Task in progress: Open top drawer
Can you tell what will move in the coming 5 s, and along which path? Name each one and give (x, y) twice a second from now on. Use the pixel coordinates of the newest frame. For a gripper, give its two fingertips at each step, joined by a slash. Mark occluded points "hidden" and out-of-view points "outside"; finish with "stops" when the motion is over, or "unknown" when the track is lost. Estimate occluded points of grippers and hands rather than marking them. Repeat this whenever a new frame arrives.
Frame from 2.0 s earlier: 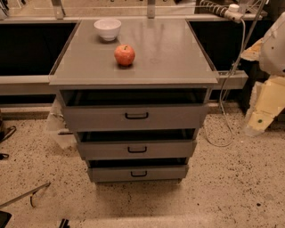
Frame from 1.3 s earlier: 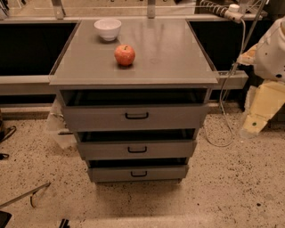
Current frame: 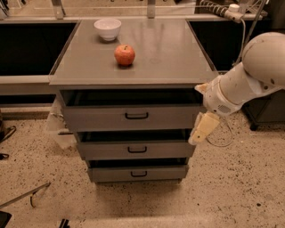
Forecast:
robot gripper: (193, 142)/(195, 88) (188, 142)/(190, 88) (175, 142)/(177, 90) (169, 144)/(171, 94) (167, 147)/(170, 98) (161, 145)/(164, 99) (154, 142)/(159, 98) (153, 142)/(159, 99) (151, 143)/(158, 100) (153, 147)/(159, 104) (153, 149)/(159, 106)

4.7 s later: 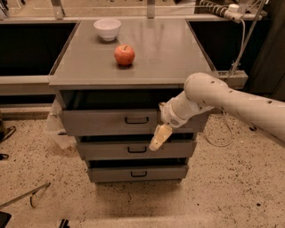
grey top drawer: (135, 95) (135, 97) (135, 99) (135, 101) (135, 107) (135, 113) (135, 115) (135, 121) (136, 131) (136, 131) (136, 136)
robot gripper: (153, 148)/(159, 105) (153, 150)/(159, 107) (153, 152)/(158, 109) (152, 155)/(158, 111) (153, 164)/(160, 119) (155, 173)/(162, 126) (156, 179)/(163, 130) (158, 189)/(165, 137) (162, 204)/(170, 150) (162, 206)/(171, 150) (166, 218)/(175, 157)

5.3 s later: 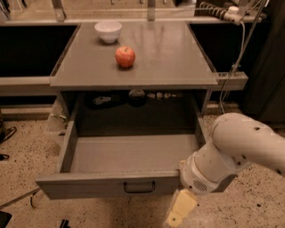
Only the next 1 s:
grey top drawer: (136, 141) (137, 153) (137, 154)
robot gripper: (169, 226)/(179, 164) (175, 226)/(180, 177) (177, 226)/(180, 182)

